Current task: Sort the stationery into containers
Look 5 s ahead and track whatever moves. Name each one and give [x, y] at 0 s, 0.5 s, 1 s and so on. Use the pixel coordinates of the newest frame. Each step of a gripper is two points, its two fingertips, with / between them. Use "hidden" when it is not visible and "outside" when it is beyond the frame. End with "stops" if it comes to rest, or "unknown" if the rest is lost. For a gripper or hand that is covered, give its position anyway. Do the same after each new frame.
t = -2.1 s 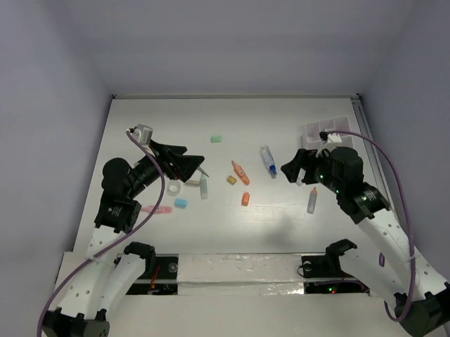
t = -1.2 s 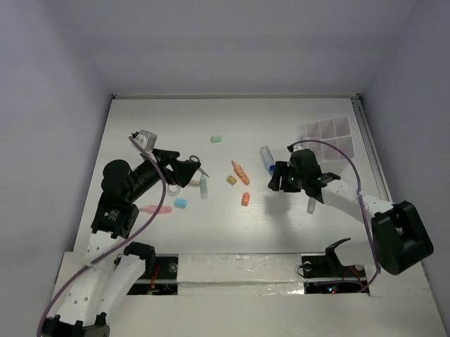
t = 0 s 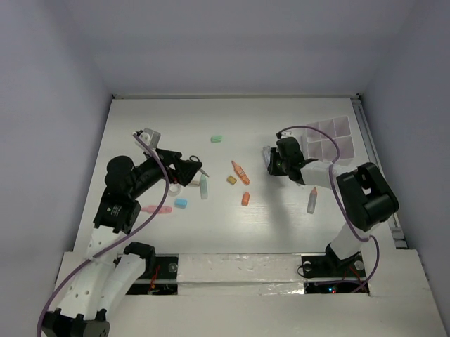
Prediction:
clear bottle with blue cap: [269, 161] [258, 162] [240, 175] [235, 182] [232, 184] [229, 186] [226, 171] [212, 149] [216, 148] stops
robot's left gripper: [182, 153]/[201, 163] [186, 155]/[205, 165] [207, 165]/[221, 168] [217, 166]/[228, 169] [222, 175]/[228, 178] [223, 180]/[225, 182] [216, 163]/[219, 165] [201, 148]/[201, 148] [203, 148]/[203, 148] stops
robot's right gripper: [269, 168]/[273, 168] [259, 169]/[263, 168] [242, 187]/[245, 185] [238, 195]/[239, 193] [234, 192]/[235, 190] [233, 193]/[233, 190] [235, 186]/[238, 172] [228, 171]/[229, 160] [216, 159]/[219, 149] [210, 154]/[213, 145] [210, 150]/[212, 146]

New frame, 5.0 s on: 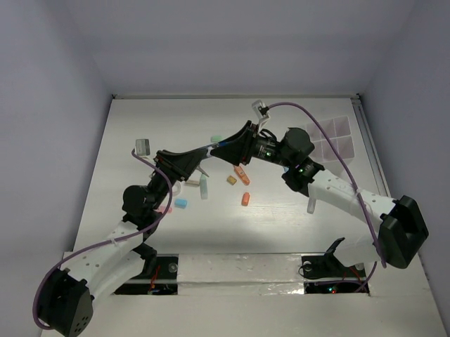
clear bottle with blue cap: [218, 147] [240, 121] [327, 110] [342, 122] [342, 127] [342, 129] hidden [342, 130] stops
black-handled scissors: [195, 165] [195, 165] [195, 165] [195, 165] [195, 165] [195, 165] [195, 165] [195, 165] [195, 165] [194, 161] [222, 138]
robot's left gripper: [206, 148]/[206, 149] [191, 146]/[204, 149] [177, 165]/[199, 172] [170, 168]/[193, 179] [171, 169]/[193, 180] [171, 169]/[194, 179] [167, 168]/[191, 175] [158, 166]/[183, 169] stops
robot's right gripper: [210, 150]/[211, 146] [243, 119]/[248, 117] [330, 98]/[339, 100] [346, 116]/[354, 118] [344, 120]/[352, 122] [337, 109]/[353, 113] [234, 132]/[234, 132] [196, 152]/[200, 149] [193, 157]/[196, 155] [196, 153]/[196, 153] [209, 132]/[209, 132]

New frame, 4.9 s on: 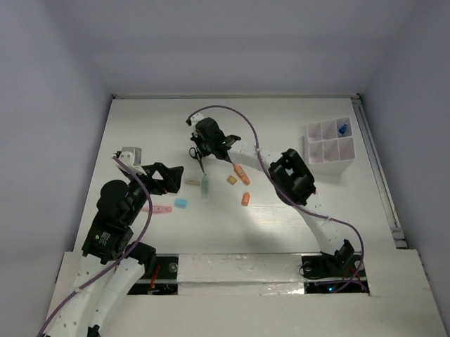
black-handled scissors: [198, 156] [288, 90] hidden hidden hidden hidden hidden [329, 134] stops
robot's left gripper: [157, 165]/[182, 167] [158, 165]/[183, 169] [164, 170]/[188, 178] [162, 170]/[186, 178] [163, 170]/[187, 178] [163, 170]/[187, 178] [163, 170]/[187, 178] [163, 170]/[187, 178] [163, 169]/[187, 175] [158, 166]/[183, 168] [158, 165]/[183, 167]
robot's right gripper: [202, 145]/[202, 145] [298, 84]/[298, 84] [356, 98]/[356, 98] [356, 105]/[356, 105] [342, 109]/[342, 109] [345, 108]/[345, 108] [343, 110]/[344, 110] [337, 111]/[341, 111] [252, 118]/[255, 118] [217, 178]/[221, 174] [226, 182]/[232, 178]

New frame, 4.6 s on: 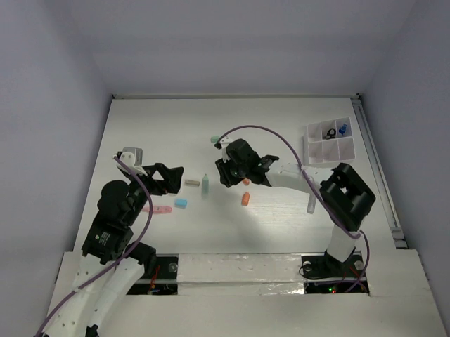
robot's left gripper: [157, 165]/[182, 167] [158, 165]/[183, 167] [158, 165]/[184, 167] [159, 166]/[184, 168] [158, 165]/[183, 168] [159, 165]/[184, 168] [159, 165]/[184, 168] [159, 165]/[184, 168] [157, 164]/[182, 167] [146, 165]/[172, 164] [144, 165]/[171, 164]
robot's right gripper: [220, 182]/[226, 178] [227, 181]/[233, 177] [229, 180]/[235, 176] [233, 173]/[237, 171] [308, 127]/[312, 128] [314, 126]/[318, 127] [312, 127]/[321, 129] [254, 160]/[264, 158] [208, 186]/[217, 180] [185, 182]/[191, 173] [188, 185]/[190, 183]

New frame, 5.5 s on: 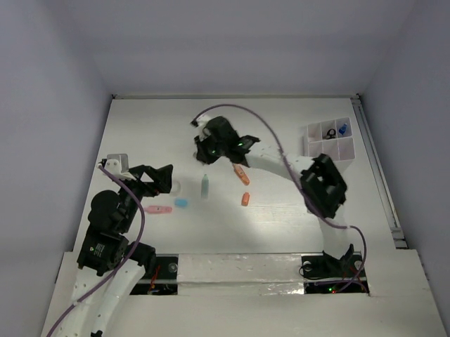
long beige eraser: [199, 159] hidden [316, 137] [314, 138] hidden hidden hidden hidden hidden hidden hidden
clear tape roll: [174, 187] [174, 187] [174, 187] [174, 187] [174, 187] [174, 187] [176, 183] [190, 163] [292, 124] hidden hidden
robot's left gripper: [145, 165]/[171, 164] [148, 165]/[174, 167] [150, 166]/[176, 168] [150, 166]/[176, 168] [143, 166]/[170, 165] [126, 169]/[153, 162] [128, 169]/[154, 162] [129, 168]/[156, 163] [133, 168]/[159, 166] [138, 171]/[162, 174] [137, 172]/[162, 176]
robot's right gripper: [199, 156]/[200, 155] [313, 117]/[314, 117] [317, 131]/[318, 132] [314, 127]/[323, 129] [239, 138]/[249, 135] [173, 180]/[181, 174] [177, 183]/[180, 181] [182, 166]/[182, 166] [298, 123]/[298, 123] [335, 142]/[335, 142] [343, 145]/[343, 145]

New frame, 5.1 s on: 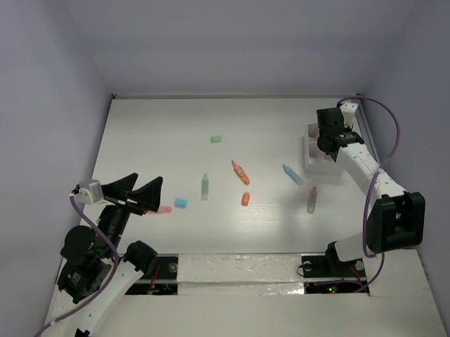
orange highlighter: [240, 173] [240, 173] [240, 173] [240, 173] [240, 173] [240, 173] [240, 173] [240, 173] [240, 172] [233, 168] [227, 164]
robot's left gripper: [137, 172]/[162, 176] [137, 172]/[161, 175] [137, 173]/[161, 175] [138, 172]/[163, 174] [139, 172]/[163, 174] [140, 171]/[165, 173] [146, 167]/[171, 169] [156, 166]/[181, 167] [158, 165]/[183, 166] [193, 170]/[206, 170] [213, 165]/[223, 165]
robot's right gripper: [342, 145]/[342, 145] [336, 149]/[339, 149] [331, 146]/[336, 147] [326, 149]/[328, 149] [326, 147]/[327, 147] [285, 139]/[288, 139] [248, 157]/[253, 155] [238, 179]/[249, 174] [243, 180]/[245, 179] [234, 162]/[237, 160] [231, 178]/[234, 176]

